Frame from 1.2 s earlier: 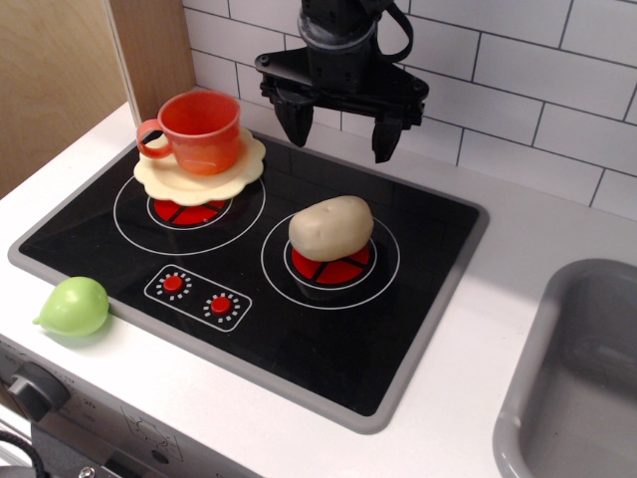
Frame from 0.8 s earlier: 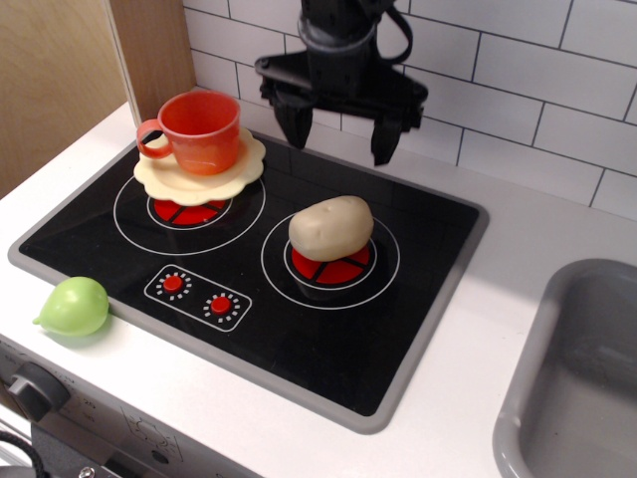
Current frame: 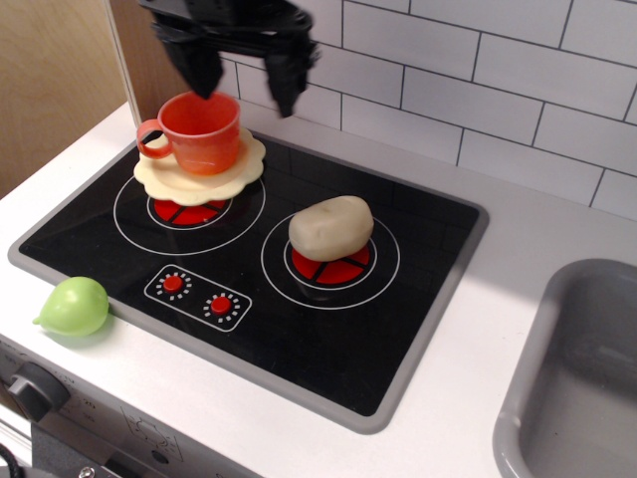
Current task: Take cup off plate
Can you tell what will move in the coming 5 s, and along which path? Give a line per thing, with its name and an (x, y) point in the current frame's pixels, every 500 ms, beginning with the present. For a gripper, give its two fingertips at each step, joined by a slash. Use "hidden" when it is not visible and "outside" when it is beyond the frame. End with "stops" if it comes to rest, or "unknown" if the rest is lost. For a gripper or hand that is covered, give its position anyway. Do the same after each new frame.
red cup: (196, 133) (196, 133) (196, 133) (196, 133) (196, 133) (203, 122) (209, 111) (196, 173) (212, 237) (255, 270) (278, 280)
black robot gripper: (205, 98)/(286, 116) (141, 104)/(206, 131) (78, 111)/(125, 146) (112, 126)/(148, 154) (147, 141)/(171, 162) (152, 142)/(171, 159) (157, 142)/(171, 155) (134, 198)/(145, 214) (141, 260)/(152, 278) (183, 301)/(195, 319) (193, 300)/(217, 342)

